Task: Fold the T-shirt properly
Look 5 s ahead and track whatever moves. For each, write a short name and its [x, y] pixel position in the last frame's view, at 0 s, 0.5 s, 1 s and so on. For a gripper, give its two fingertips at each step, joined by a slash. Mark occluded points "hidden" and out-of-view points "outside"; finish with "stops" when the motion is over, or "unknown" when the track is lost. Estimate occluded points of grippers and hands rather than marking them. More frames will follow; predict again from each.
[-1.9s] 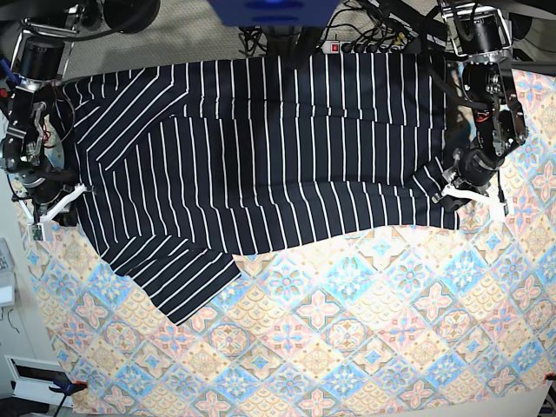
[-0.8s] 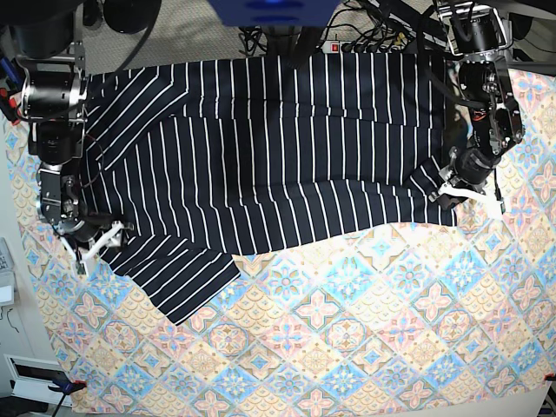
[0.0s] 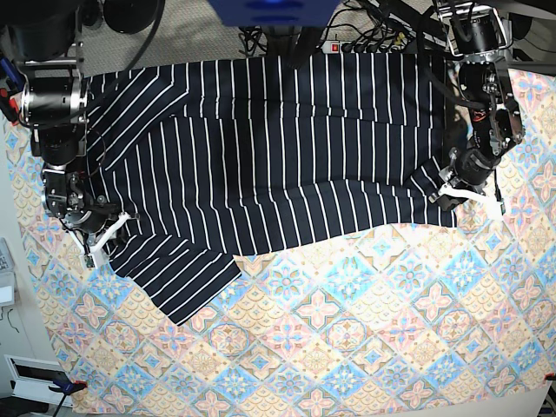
navy white-striped T-shirt: [250, 162] [251, 156] [248, 147] [246, 137] [244, 126] [242, 117] stops
robot's left gripper: [438, 201]/[437, 202] [438, 205]/[437, 206] [439, 198]/[438, 198] [440, 175]/[439, 175] [437, 136]/[436, 136] [436, 115]/[435, 116] [439, 111]/[431, 115] stops
robot's right gripper: [127, 226]/[124, 227] [114, 217]/[113, 217] [90, 198]/[88, 198] [73, 168]/[71, 169] [76, 138]/[74, 138] [83, 128]/[81, 129] [74, 116]/[62, 118] [98, 184]/[81, 190] [125, 189]/[106, 199] [139, 188]/[120, 195] [131, 194]/[112, 202]

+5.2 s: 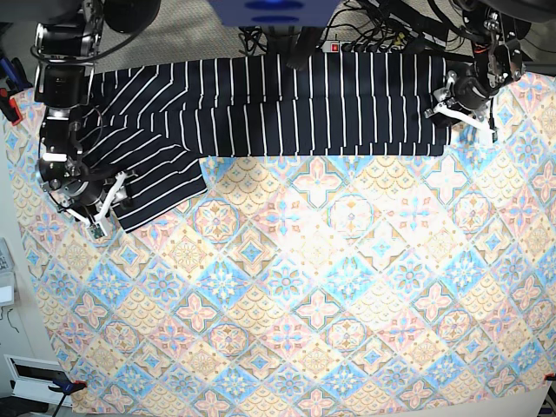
navy white-striped T-shirt: [242, 116] [242, 116] [242, 115] [243, 113] [246, 110] [248, 109] [248, 109] [248, 109] [248, 109] [249, 109] [256, 111]
robot's left gripper: [439, 114]/[430, 117] [439, 114]/[430, 117] [439, 114]/[430, 117] [439, 118]/[430, 121] [439, 118]/[430, 121] [439, 118]/[430, 121] [451, 110]/[429, 117] [439, 117]/[415, 122] [429, 114]/[406, 118] [406, 114]/[397, 116] [424, 125]/[422, 126]
robot's right gripper: [125, 195]/[106, 202] [128, 190]/[111, 197] [121, 182]/[120, 183] [85, 156]/[83, 157] [83, 115]/[81, 117] [84, 98]/[74, 104] [141, 116]/[127, 126] [167, 115]/[154, 126] stops

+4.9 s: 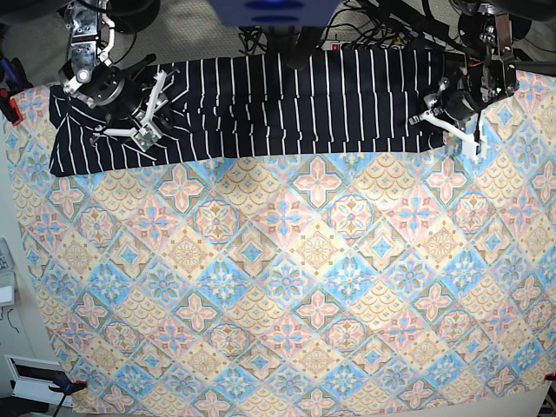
navy white-striped T-shirt: [249, 108] [283, 125] [272, 126] [260, 128] [251, 129] [249, 129] [248, 129] [248, 129] [248, 129] [248, 129] [254, 131]
robot's left gripper: [418, 119]/[416, 120] [464, 153]/[462, 154] [457, 174]/[455, 175] [372, 168]/[370, 169] [334, 156]/[332, 157] [318, 160]/[316, 161] [314, 149]/[292, 151] [396, 152]/[373, 156] [401, 137]/[375, 136] [388, 122]/[362, 122] [363, 124]/[358, 124]
robot's right gripper: [165, 116]/[151, 127] [166, 116]/[152, 127] [166, 126]/[152, 137] [159, 121]/[154, 124] [158, 122]/[153, 126] [158, 122]/[153, 126] [158, 123]/[153, 126] [158, 126]/[153, 130] [158, 126]/[153, 130] [158, 127]/[153, 130] [152, 129]/[147, 132]

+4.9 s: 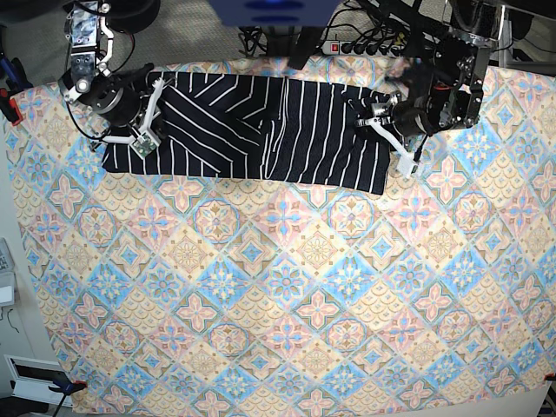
navy white-striped T-shirt: [248, 129] [279, 137] [285, 138] [285, 138] [286, 139] [287, 140] [283, 142] [255, 171] [256, 181] [268, 186] [293, 186]
robot's left gripper: [364, 125]/[357, 124] [399, 142]/[396, 142] [399, 142]/[397, 142] [399, 142]/[397, 142] [399, 142]/[397, 143] [400, 142]/[397, 143] [387, 141]/[385, 142] [365, 148]/[363, 148] [340, 164]/[338, 164] stops
robot's right gripper: [157, 127]/[153, 131] [129, 124]/[113, 135] [148, 137]/[132, 145] [155, 120]/[140, 126] [171, 111]/[156, 115] [188, 116]/[175, 118] [180, 125]/[177, 126] [139, 182]/[136, 183] [125, 215]/[122, 216] [205, 214]/[202, 216] [275, 191]/[272, 194]

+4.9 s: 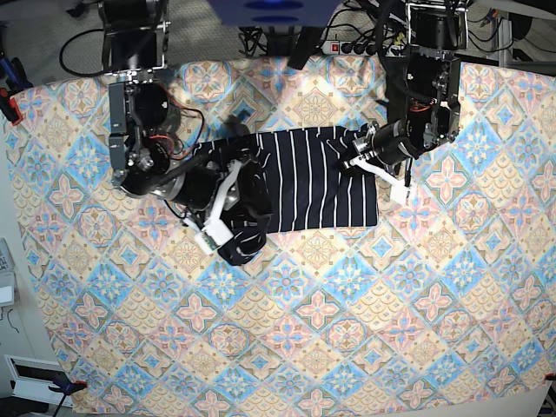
navy white-striped T-shirt: [288, 186] [309, 185] [315, 183] [321, 181] [327, 180] [332, 179] [334, 175] [333, 173] [332, 173] [329, 174] [318, 189]
robot's left gripper: [341, 163]/[339, 164] [345, 161]/[342, 162] [368, 162]/[354, 164] [417, 154]/[399, 158] [426, 151]/[407, 155] [428, 150]/[408, 154] [427, 150]/[408, 154] [407, 137]/[401, 137] [361, 119]/[360, 119] [361, 108]/[360, 108] [373, 153]/[372, 153]
robot's right gripper: [260, 201]/[257, 204] [335, 182]/[333, 186] [338, 182]/[336, 185] [343, 182]/[341, 186] [373, 159]/[371, 162] [377, 166]/[376, 170] [384, 167]/[376, 185] [334, 222]/[329, 227] [299, 223]/[299, 223] [290, 211]/[290, 212] [252, 201]/[252, 201]

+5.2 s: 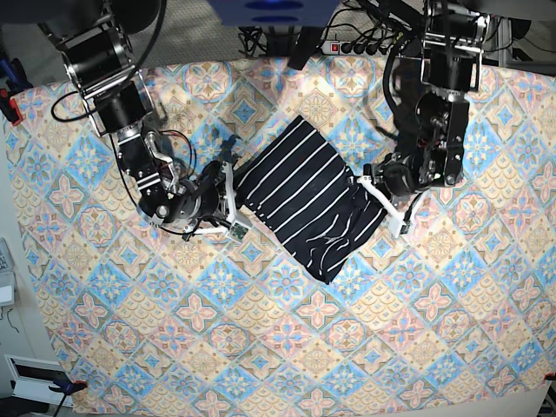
navy white-striped T-shirt: [311, 199] [287, 219] stops
robot's left gripper: [369, 182]/[368, 182] [334, 228]/[333, 228] [339, 243]/[338, 243] [387, 199]/[386, 200] [395, 187]/[394, 187] [395, 173]/[394, 173] [394, 165]/[393, 165] stops
robot's right gripper: [233, 193]/[233, 194] [224, 190]/[224, 191] [245, 175]/[245, 175] [284, 175]/[284, 175] [313, 181]/[313, 182] [331, 198]/[331, 198] [336, 205]/[336, 205] [311, 228]/[311, 228] [335, 253]/[334, 254] [320, 268]/[319, 268] [332, 233]/[331, 234]

